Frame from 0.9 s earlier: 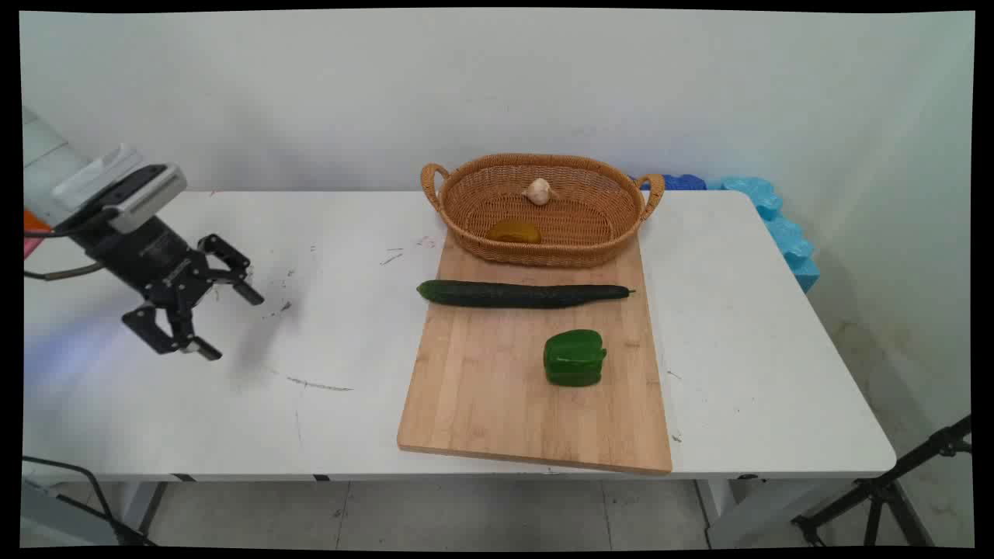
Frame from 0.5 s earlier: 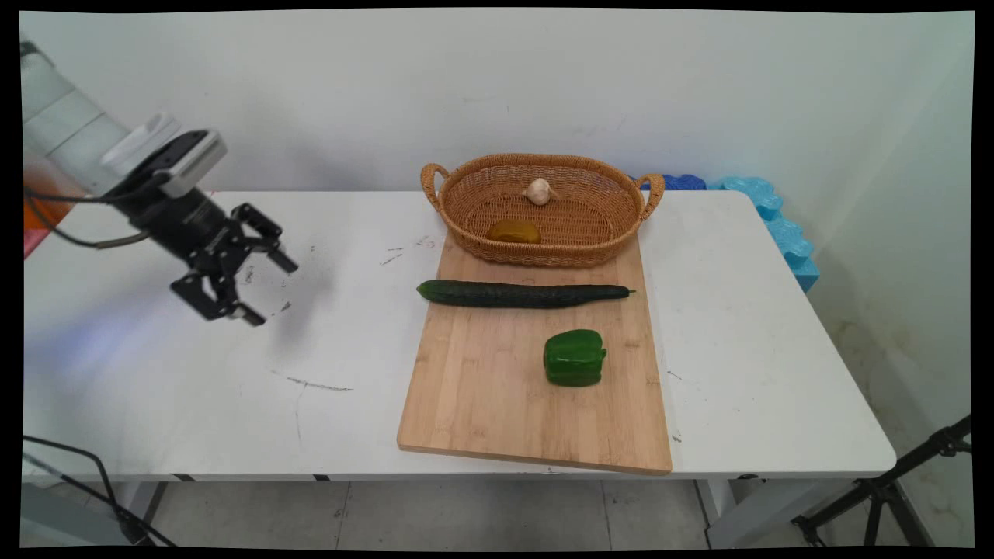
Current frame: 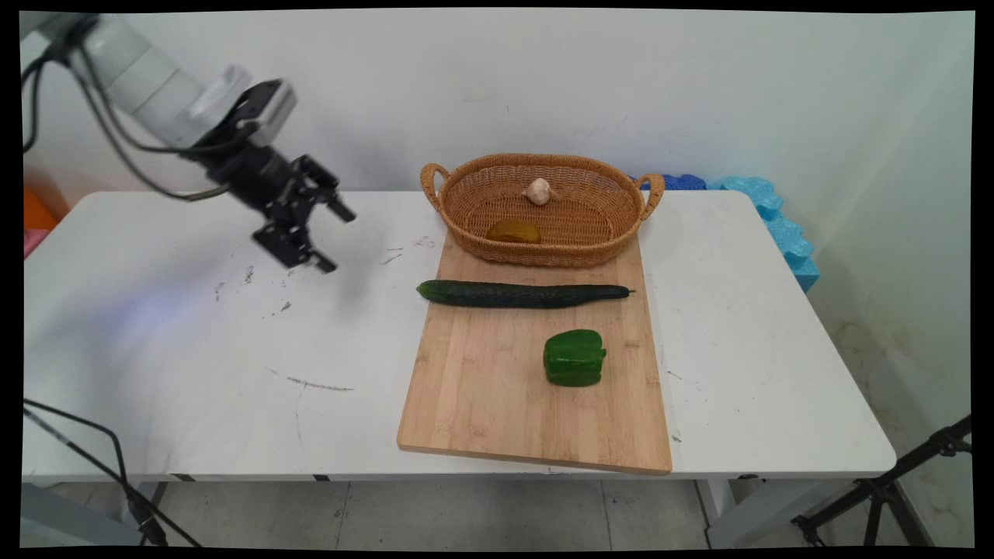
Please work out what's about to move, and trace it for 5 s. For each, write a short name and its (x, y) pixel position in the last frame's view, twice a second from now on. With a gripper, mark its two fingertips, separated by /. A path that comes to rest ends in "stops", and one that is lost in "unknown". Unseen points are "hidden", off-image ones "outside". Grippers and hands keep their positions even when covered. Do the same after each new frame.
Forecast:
yellow-brown potato: (514, 236) (514, 236) (514, 236) (514, 236) (514, 236) (514, 236) (514, 236) (514, 236) (513, 235) (516, 216) (515, 204)
black robot gripper: (331, 269)/(351, 217) (407, 223)/(418, 175) (454, 215)/(460, 171) (493, 215)/(494, 174) (516, 225)/(512, 189) (529, 237)/(520, 201) (527, 243)/(518, 209) (521, 248)/(513, 217) (519, 246)/(514, 226) (525, 229)/(520, 209) (522, 220)/(520, 197)

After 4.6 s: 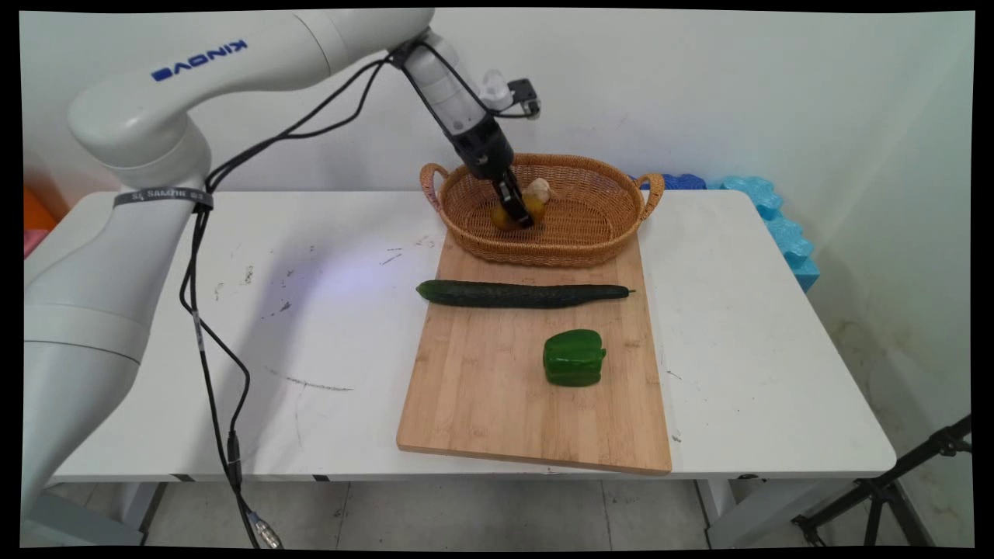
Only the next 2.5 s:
yellow-brown potato: (517, 211) (515, 202) (513, 192) (493, 241) (470, 299) (458, 329)
black robot gripper: (527, 225)/(522, 205) (521, 219)/(519, 195) (515, 212)/(516, 185) (493, 262)/(498, 232) (468, 321)/(478, 288) (455, 353)/(467, 318)

